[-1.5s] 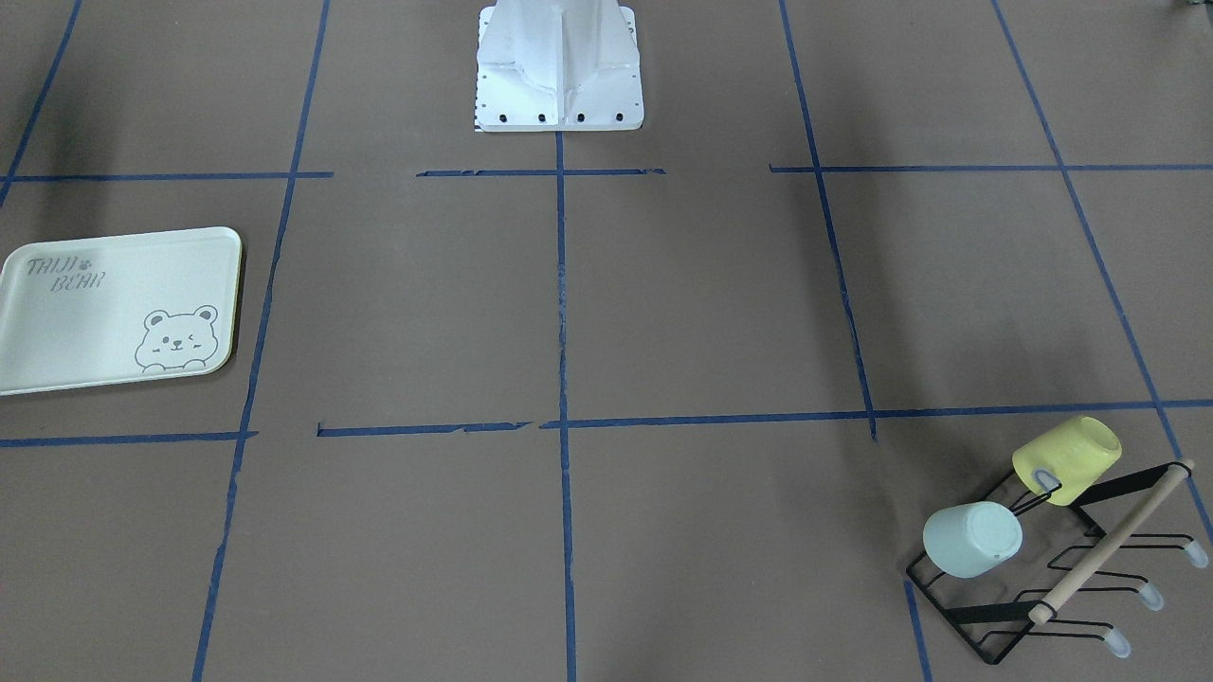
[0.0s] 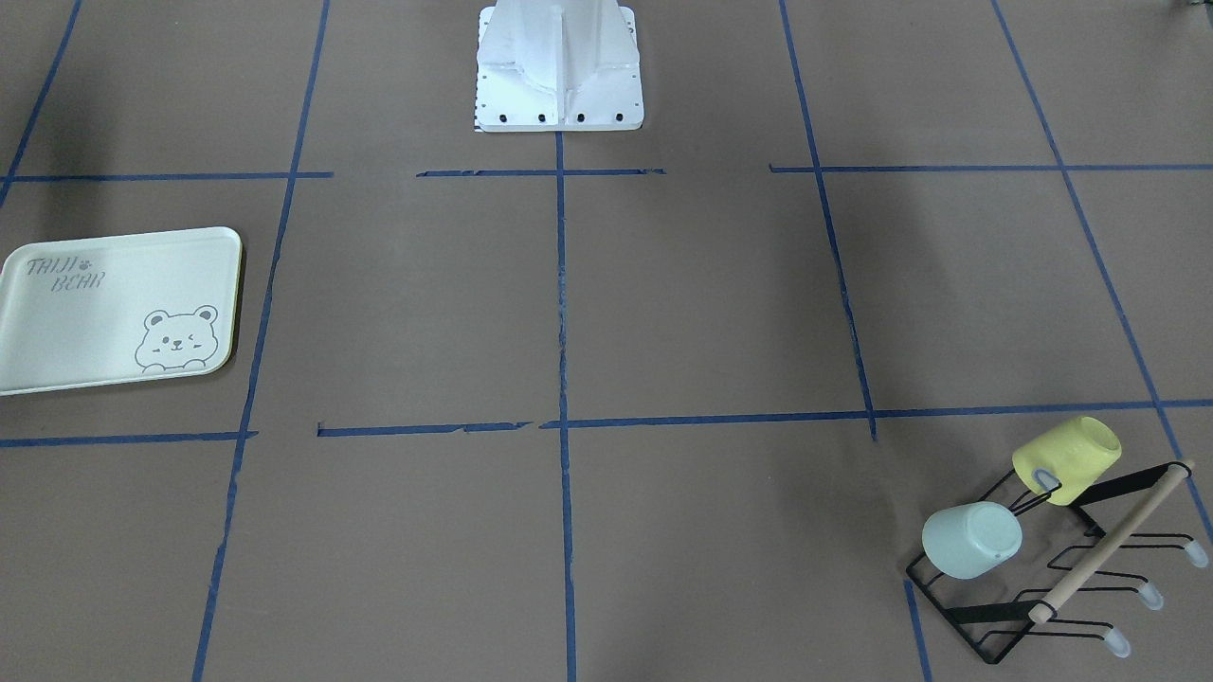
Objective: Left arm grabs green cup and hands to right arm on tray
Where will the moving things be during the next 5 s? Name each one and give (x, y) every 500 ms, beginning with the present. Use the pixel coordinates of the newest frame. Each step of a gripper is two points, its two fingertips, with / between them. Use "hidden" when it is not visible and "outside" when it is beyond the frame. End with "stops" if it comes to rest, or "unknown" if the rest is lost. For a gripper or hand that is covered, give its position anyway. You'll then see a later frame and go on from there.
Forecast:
pale green cup: (972, 538) (972, 538) (972, 538) (972, 538) (972, 538) (972, 538) (974, 540) (974, 532) (965, 488) (956, 443) (838, 372)
robot's left gripper: outside/(1201, 261) (1126, 354)/(1041, 345) (1045, 443)/(960, 446) (1038, 505)/(953, 514) (1032, 524)/(949, 532) (1025, 522)/(943, 529) (1019, 522)/(945, 529) (1018, 523)/(959, 529) (1062, 467)/(996, 475) (1036, 411)/(974, 420) (852, 362)/(810, 365)

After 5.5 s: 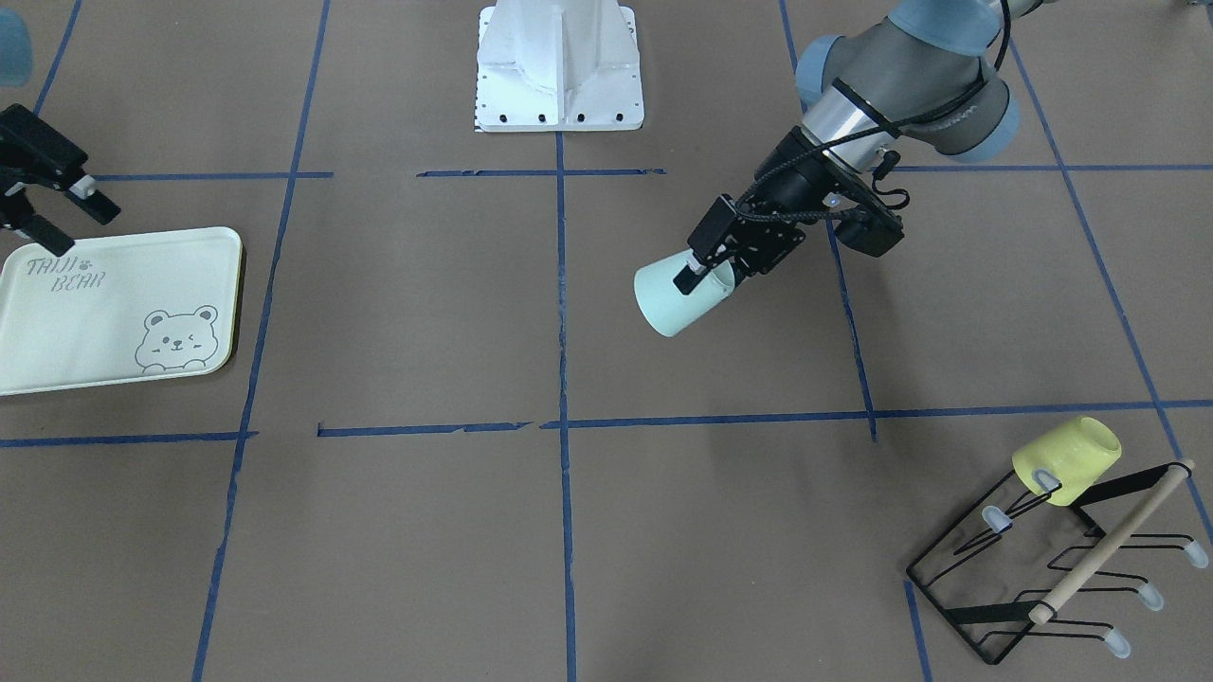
pale green cup: (682, 294) (638, 226) (593, 158) (556, 101) (552, 97) (548, 93) (543, 90) (540, 87) (539, 87) (536, 95) (530, 125)
robot's left gripper: (712, 285)/(681, 278) (632, 207)/(610, 189) (592, 144)/(575, 118) (574, 120)/(562, 93) (569, 115)/(558, 90) (566, 113)/(554, 88) (560, 109)/(547, 85) (558, 108)/(546, 84) (557, 107)/(545, 81) (556, 105)/(543, 79) (570, 115)/(554, 79)
robot's right gripper: (113, 221)/(67, 252) (256, 144)/(240, 197) (376, 56)/(377, 129) (472, 15)/(479, 89) (495, 6)/(502, 81) (497, 11)/(505, 87) (516, 14)/(520, 90) (525, 29)/(527, 92) (535, 51)/(535, 79) (539, 59)/(539, 68) (538, 63)/(538, 66)

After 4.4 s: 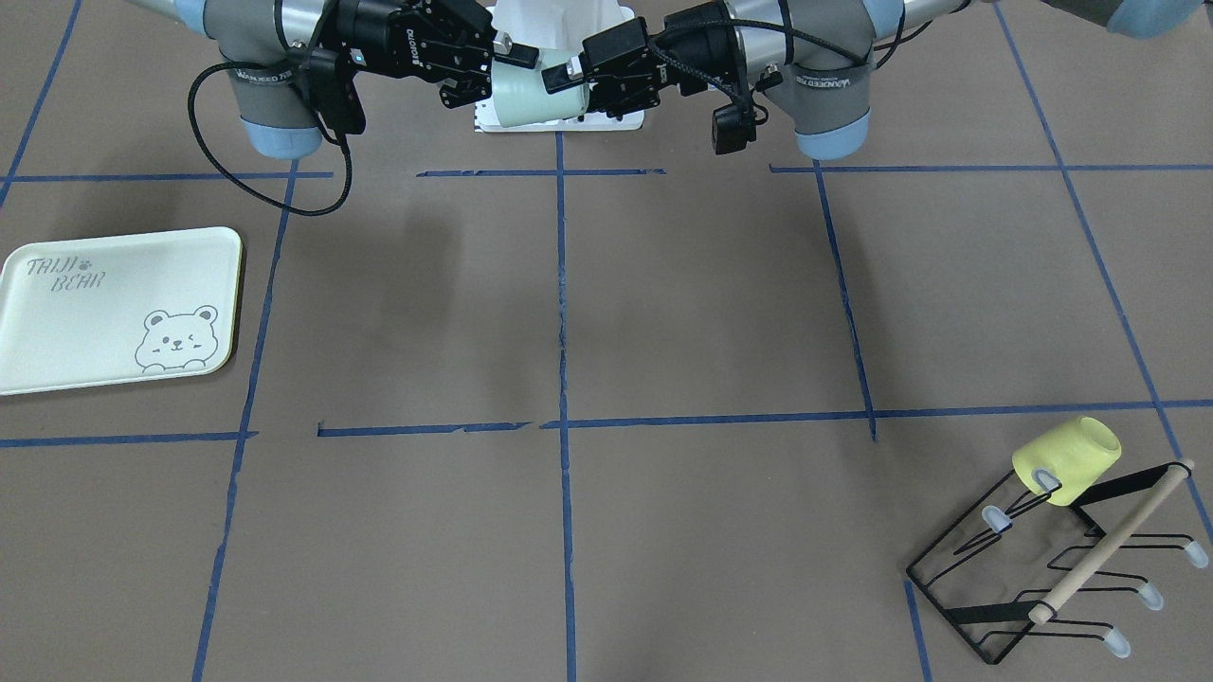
pale green cup: (538, 87) (531, 117) (525, 146) (493, 177) (354, 215) (214, 252) (113, 278) (74, 288) (36, 298) (61, 305) (95, 303)
robot's left gripper: (556, 105)/(544, 80) (566, 110)/(550, 75) (595, 167)/(581, 137) (693, 309)/(664, 300) (860, 358)/(808, 357) (1029, 295)/(953, 289) (1192, 223)/(1115, 215) outside outside stops
robot's right gripper: (538, 57)/(538, 71) (538, 63)/(538, 67) (535, 70)/(535, 73) (522, 175)/(521, 178) (423, 281)/(420, 282) (264, 274)/(260, 275) (129, 265)/(124, 266) (71, 282)/(67, 283) (68, 297)/(64, 298) (109, 302)/(105, 303) (129, 302)/(109, 305)

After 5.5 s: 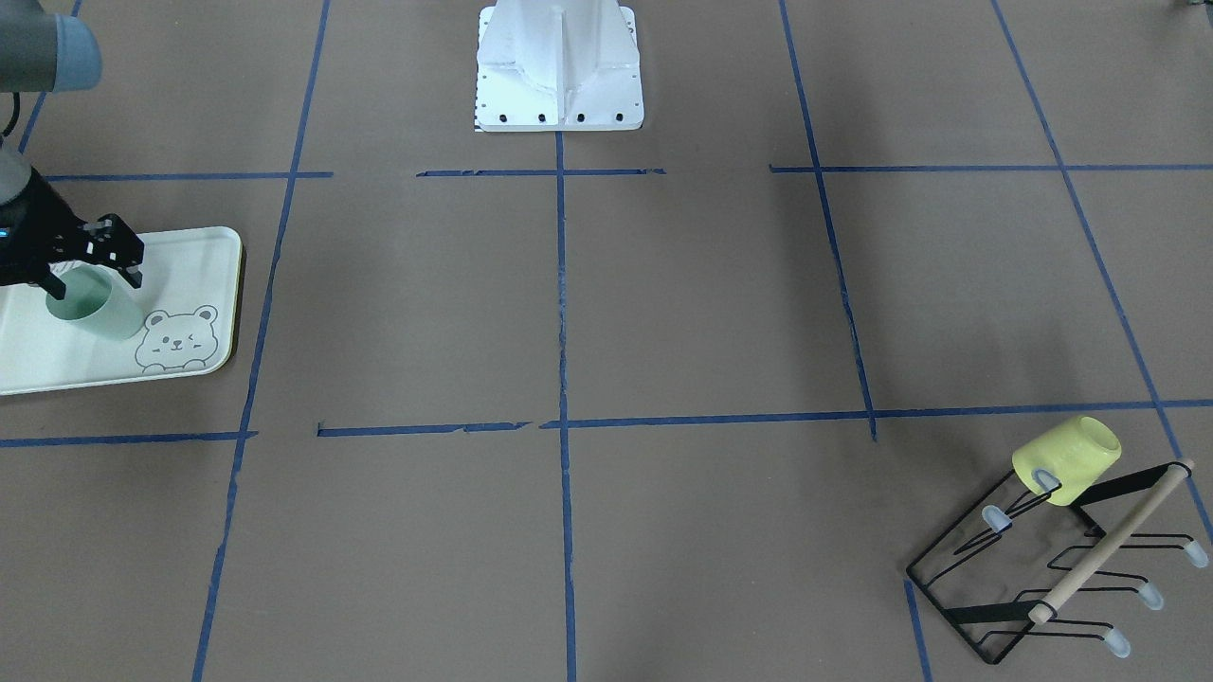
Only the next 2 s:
robot's right gripper: (138, 285)/(66, 297) outside outside outside outside

